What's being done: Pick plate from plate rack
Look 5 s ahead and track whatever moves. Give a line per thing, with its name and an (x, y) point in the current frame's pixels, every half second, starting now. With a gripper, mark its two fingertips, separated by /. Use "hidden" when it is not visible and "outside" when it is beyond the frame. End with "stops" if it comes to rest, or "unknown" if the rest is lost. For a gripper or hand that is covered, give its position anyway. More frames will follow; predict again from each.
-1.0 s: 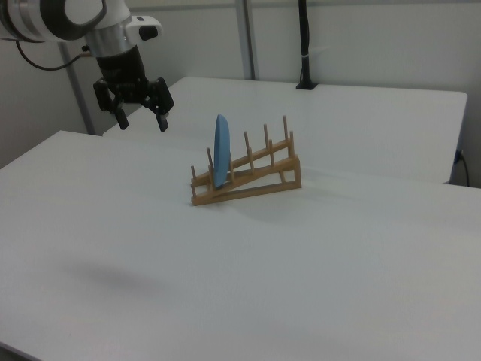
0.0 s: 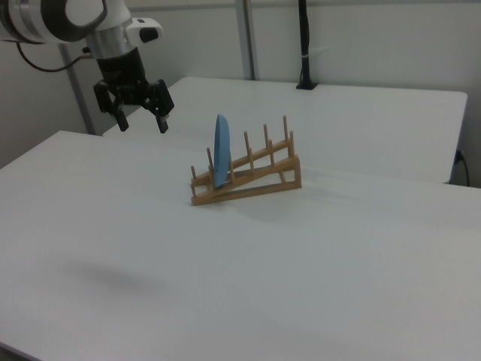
blue plate: (222, 151) (222, 151) (222, 151) (222, 151) (222, 151) (225, 145) (225, 138) (223, 132) (221, 126) (207, 147) (193, 170)
gripper: (165, 131)/(128, 130) (178, 138)/(139, 139) (213, 118)/(178, 122) (234, 125)/(205, 121) (233, 137)/(211, 134) (225, 138)/(223, 138) (227, 139)/(224, 138) (227, 131)/(224, 131) (224, 122)/(221, 122) (209, 115)/(207, 115) (209, 134)/(207, 134)

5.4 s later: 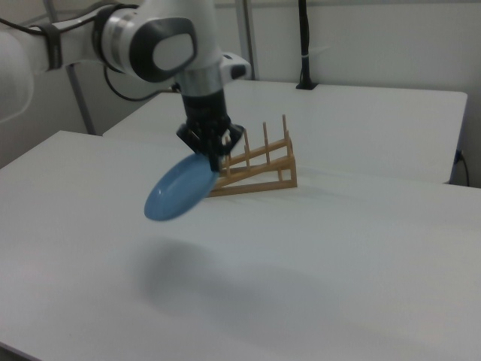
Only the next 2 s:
blue plate: (182, 187) (193, 220) (203, 253) (214, 287) (215, 289)
gripper: (219, 168)/(217, 168) (247, 244)/(245, 243) (264, 290)/(262, 289) (271, 289)/(259, 286) (263, 206)/(224, 192)

